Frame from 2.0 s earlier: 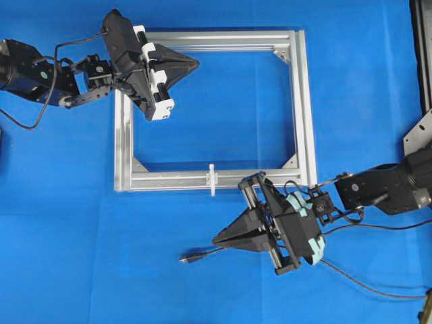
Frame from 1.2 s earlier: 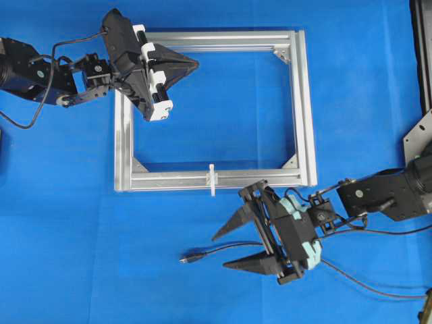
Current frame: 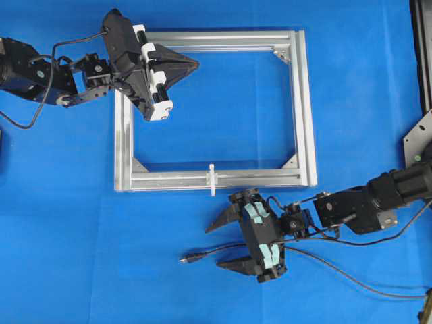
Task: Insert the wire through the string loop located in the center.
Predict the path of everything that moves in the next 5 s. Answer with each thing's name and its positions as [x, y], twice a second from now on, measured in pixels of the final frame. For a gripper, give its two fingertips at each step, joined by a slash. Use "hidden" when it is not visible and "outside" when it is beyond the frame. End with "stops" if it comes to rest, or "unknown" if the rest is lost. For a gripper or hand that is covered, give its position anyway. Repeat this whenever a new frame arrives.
black wire with plug: [308, 254] [308, 248] [309, 247] [308, 245] [308, 245] [308, 245] [313, 242] [327, 233] [336, 222] [336, 204] [335, 190]
robot's right gripper: [216, 267]/[207, 235] [214, 251]/[214, 250] [215, 251]/[214, 250] [217, 253]/[217, 252] [217, 254]/[217, 252] [217, 254]/[217, 252] [217, 253]/[217, 252] [243, 245]/[242, 243] [267, 235]/[267, 233] [260, 195]/[260, 194] [257, 182]/[257, 181]

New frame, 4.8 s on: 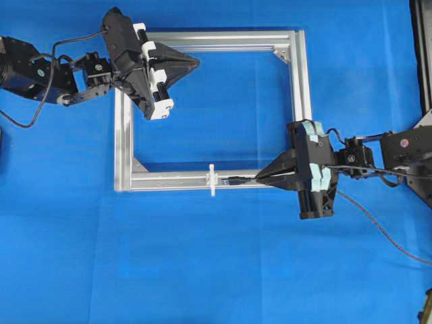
black wire with plug: [335, 190] [335, 191] [334, 191] [334, 191] [333, 191] [330, 193] [323, 195] [316, 197] [312, 198] stops
robot's left gripper: [196, 66]/[197, 69] [195, 66]/[196, 69] [196, 66]/[197, 68] [196, 66]/[197, 68] [196, 66]/[197, 68] [196, 66]/[197, 68] [196, 67]/[197, 69] [197, 68]/[198, 70] [195, 105]/[195, 109] [188, 178]/[187, 181] [186, 199]/[186, 202]
robot's right gripper: [258, 181]/[258, 180] [257, 182]/[257, 181] [257, 182]/[257, 181] [257, 182]/[257, 180] [257, 182]/[257, 181] [244, 184]/[244, 183] [220, 185]/[220, 184] stops

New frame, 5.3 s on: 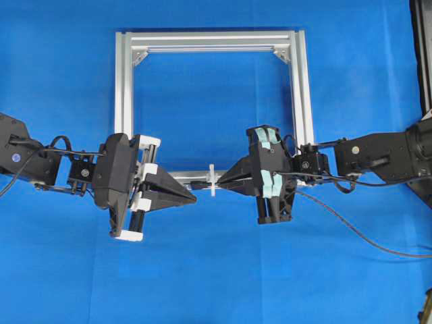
black wire with plug: [312, 198] [312, 198] [312, 198] [312, 198] [312, 198] [312, 198] [312, 198] [312, 199] [312, 199] [307, 200] [291, 206]
robot's left gripper: [188, 200]/[187, 203] [193, 175]/[184, 224] [193, 173]/[184, 221] [196, 172]/[189, 219] [197, 169]/[192, 214] [197, 169]/[191, 214] [197, 169]/[192, 214] [197, 175]/[193, 209] [198, 188]/[198, 195] [198, 189]/[197, 196] [166, 182]/[165, 189]
robot's right gripper: [219, 185]/[219, 184] [219, 185]/[219, 184] [218, 185]/[218, 184] [218, 185]/[218, 184] [218, 185]/[218, 184] [219, 185]/[219, 184] [219, 185]/[219, 184] [219, 185]/[219, 184] [219, 187]/[219, 186] [220, 195]/[219, 176] [223, 206]/[221, 162]

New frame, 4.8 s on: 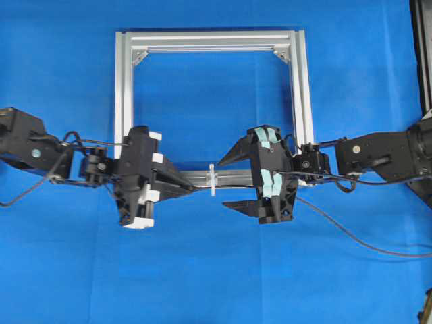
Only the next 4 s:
black wire with plug: [302, 202] [273, 213] [262, 219] stops
robot's left gripper: [186, 187]/[185, 194] [125, 173]/[124, 180] [99, 173]/[98, 180] [103, 156]/[96, 197] [109, 153]/[101, 197] stops
robot's right gripper: [221, 207]/[219, 163] [224, 206]/[222, 162] [225, 206]/[223, 162] [224, 205]/[223, 161] [228, 204]/[226, 158] [235, 195]/[232, 147] stops

